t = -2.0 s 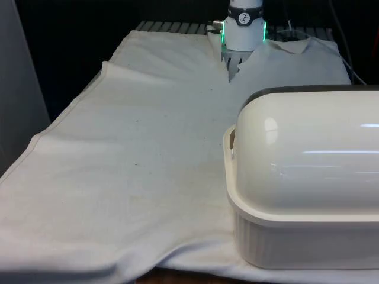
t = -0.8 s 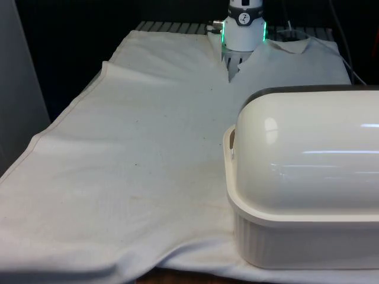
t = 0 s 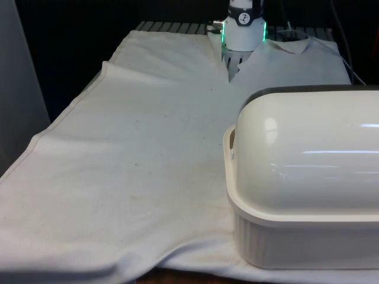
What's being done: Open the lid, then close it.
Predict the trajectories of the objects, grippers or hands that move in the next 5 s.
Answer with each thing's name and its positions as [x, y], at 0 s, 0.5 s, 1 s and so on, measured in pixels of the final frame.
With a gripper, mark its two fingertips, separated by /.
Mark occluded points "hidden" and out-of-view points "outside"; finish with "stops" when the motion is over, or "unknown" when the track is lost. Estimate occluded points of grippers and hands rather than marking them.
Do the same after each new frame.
black robot gripper: [255, 16]/[259, 16] [262, 24]/[266, 24] [272, 43]/[277, 43] [280, 62]/[284, 62] [283, 84]/[288, 84] [286, 98]/[290, 98] [288, 111]/[293, 111] [297, 116]/[301, 116] [308, 118]/[312, 118] [312, 110]/[316, 110] [317, 97]/[321, 97]

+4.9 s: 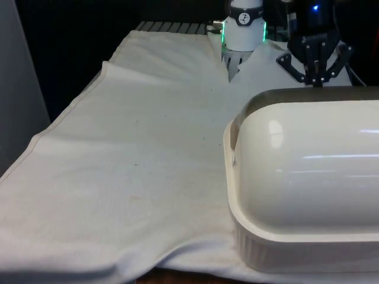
cream plastic storage box: [310, 185] [307, 177] stops
black robot gripper: [316, 100]/[320, 100] [320, 89]/[325, 89] [323, 85]/[329, 85] [327, 73]/[332, 72] [331, 63]/[337, 62] [346, 75]/[352, 74] [360, 82]/[365, 81] [371, 87]/[376, 85] [377, 88]/[378, 87] stops

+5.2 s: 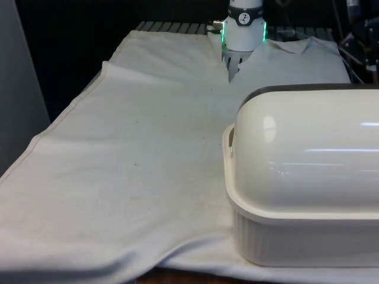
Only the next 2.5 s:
black robot gripper: [374, 87]/[378, 86] [352, 91]/[357, 91] [326, 99]/[331, 99] [300, 107]/[304, 107] [278, 111]/[282, 111] [266, 111]/[270, 111]

